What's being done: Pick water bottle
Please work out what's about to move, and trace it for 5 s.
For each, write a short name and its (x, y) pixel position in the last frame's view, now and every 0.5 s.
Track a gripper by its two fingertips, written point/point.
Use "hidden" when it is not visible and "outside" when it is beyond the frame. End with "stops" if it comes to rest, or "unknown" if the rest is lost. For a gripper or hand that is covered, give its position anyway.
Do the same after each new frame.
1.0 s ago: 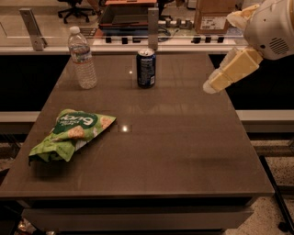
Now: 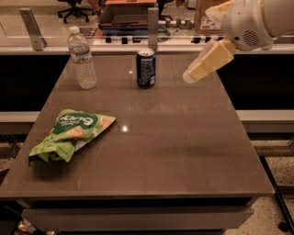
robot gripper: (187, 78)/(207, 12) (164, 77)/(183, 16) (138, 77)/(161, 21) (113, 71)/(147, 21) (103, 67)/(143, 20) (101, 64)/(141, 20) (96, 62)/(134, 24) (92, 61)/(127, 27) (83, 61)/(116, 30) (74, 64)/(106, 34) (69, 64)/(95, 39)

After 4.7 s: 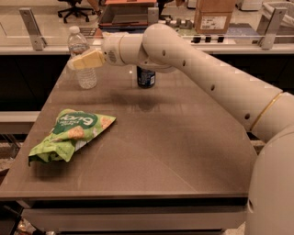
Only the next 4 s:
clear plastic water bottle: (82, 59) (80, 59) (78, 60) (77, 60) (75, 61) (75, 57) (75, 48) (75, 35) (75, 23)
robot gripper: (71, 65)/(102, 35) (68, 63)/(92, 41) (65, 62)/(82, 47) (64, 61)/(75, 51) (63, 61)/(73, 52) (62, 57)/(73, 48) (61, 47)/(73, 38) (60, 35)/(72, 25) (59, 22)/(72, 12)

